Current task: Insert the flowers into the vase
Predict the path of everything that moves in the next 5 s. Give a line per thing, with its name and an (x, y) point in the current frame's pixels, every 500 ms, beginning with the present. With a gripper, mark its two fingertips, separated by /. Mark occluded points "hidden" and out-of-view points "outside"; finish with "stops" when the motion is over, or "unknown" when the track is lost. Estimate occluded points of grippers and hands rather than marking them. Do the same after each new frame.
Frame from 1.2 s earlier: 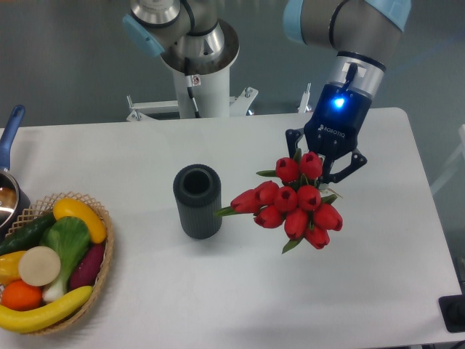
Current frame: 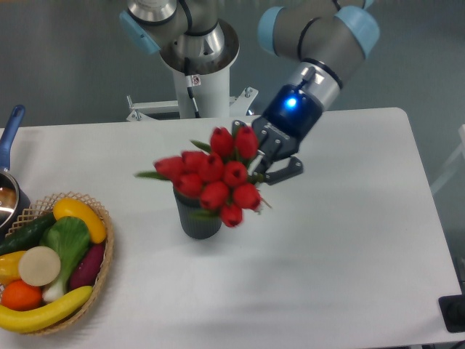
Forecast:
red tulip bouquet: (211, 177) (165, 116) (144, 98) (149, 116) (153, 133) (161, 146) (170, 158) (179, 168) (188, 171) (198, 173) (204, 174)
gripper: (245, 200)/(233, 192) (192, 153)/(182, 144) (170, 135)/(160, 126) (174, 148)/(165, 139) (174, 159)/(165, 150) (177, 169)/(168, 160) (186, 178)/(177, 170) (190, 188)/(181, 179) (192, 191)/(181, 180) (205, 197)/(181, 173) (218, 194)/(186, 165)

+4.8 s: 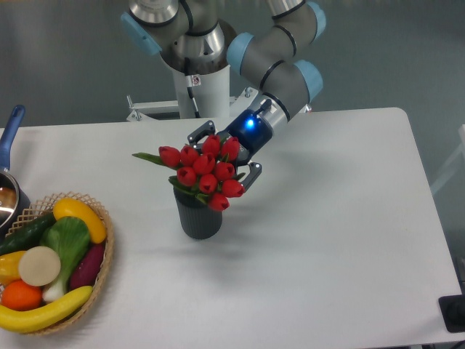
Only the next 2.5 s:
gripper: (215, 197)/(183, 168) (231, 191)/(198, 165) (243, 180)/(210, 158) (322, 148)/(282, 137) (382, 113)/(343, 104) (390, 82)/(359, 67)

